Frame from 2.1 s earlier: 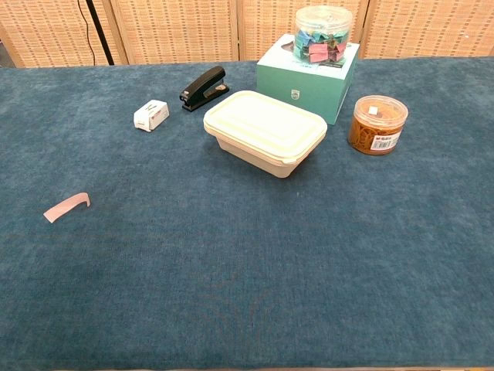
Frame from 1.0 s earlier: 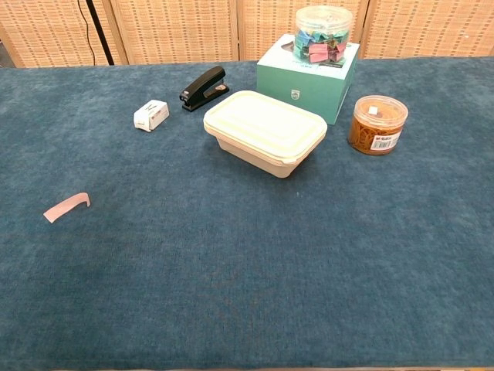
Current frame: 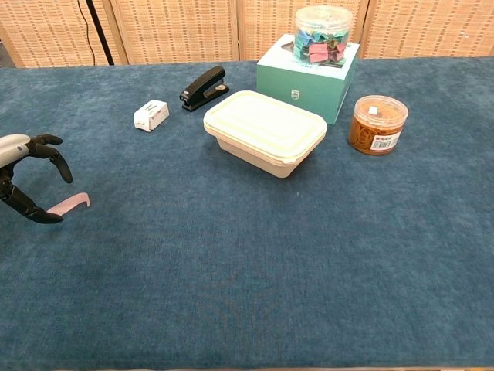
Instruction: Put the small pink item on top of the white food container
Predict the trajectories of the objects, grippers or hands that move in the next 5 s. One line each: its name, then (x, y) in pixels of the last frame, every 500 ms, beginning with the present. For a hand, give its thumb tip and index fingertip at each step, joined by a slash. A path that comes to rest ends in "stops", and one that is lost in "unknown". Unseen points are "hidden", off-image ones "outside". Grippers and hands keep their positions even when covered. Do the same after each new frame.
pink paper strip: (67, 206) (67, 206) (68, 204) (69, 202) (71, 201) (67, 201) (67, 185) (93, 117) (164, 92) (220, 99) (243, 104)
left robot hand: (62, 220)/(70, 181) (67, 215)/(72, 187) (69, 212)/(72, 189) (72, 211)/(73, 191) (74, 208)/(74, 195) (73, 202)/(74, 196) (73, 186)/(75, 181) (98, 119)/(101, 115) (167, 96)/(171, 92) (219, 102)/(225, 98) (241, 105)/(247, 102)

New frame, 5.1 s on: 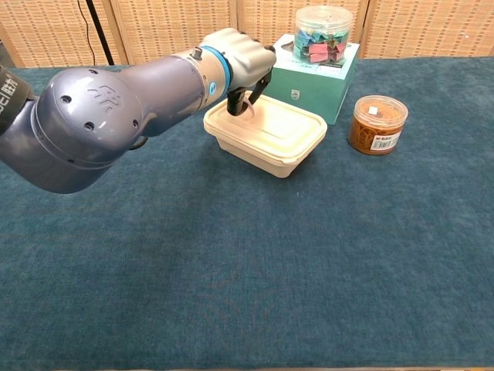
pink paper strip: (246, 104) (258, 109) stops
left robot hand: (244, 106)/(250, 103) (257, 95)/(292, 53) (229, 86)/(261, 29) (117, 80)/(126, 9) (8, 95)/(0, 27) outside outside outside outside outside outside
right robot hand: outside outside outside outside outside (401, 143)/(351, 70) (342, 86)/(294, 81) (309, 78)/(277, 98) (284, 76)/(257, 98) (276, 82)/(253, 104) (281, 88)/(262, 110)

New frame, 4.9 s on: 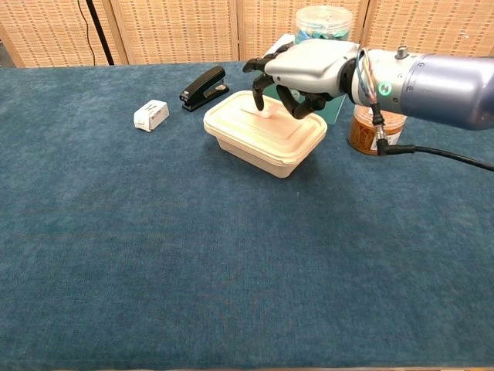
pink paper strip: (259, 110) (259, 111) (265, 113) (272, 115) (274, 115) (274, 115) (274, 115) (271, 115) (270, 115) (273, 116) (274, 116)
right robot hand: (280, 87)/(260, 109) (288, 92)/(271, 115) (296, 94)/(279, 118) (307, 95)/(290, 119) (308, 85)/(290, 109) (301, 73)/(282, 98) (292, 84)/(275, 108) (289, 93)/(273, 117) (294, 96)/(282, 121) (302, 96)/(293, 123) (301, 95)/(293, 122)

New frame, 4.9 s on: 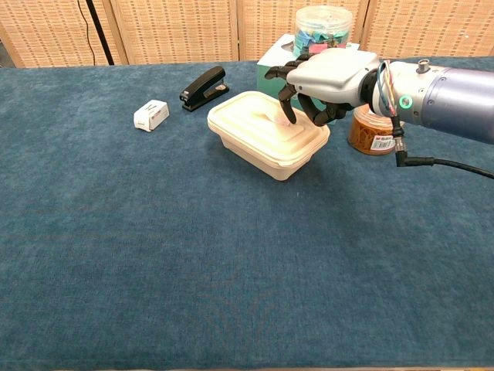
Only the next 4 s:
right robot hand: (301, 95)/(294, 122) (299, 94)/(290, 121) (294, 95)/(281, 121) (294, 95)/(284, 122) (295, 92)/(285, 119) (299, 91)/(289, 112) (314, 73)/(281, 62) (431, 111)/(394, 15) outside

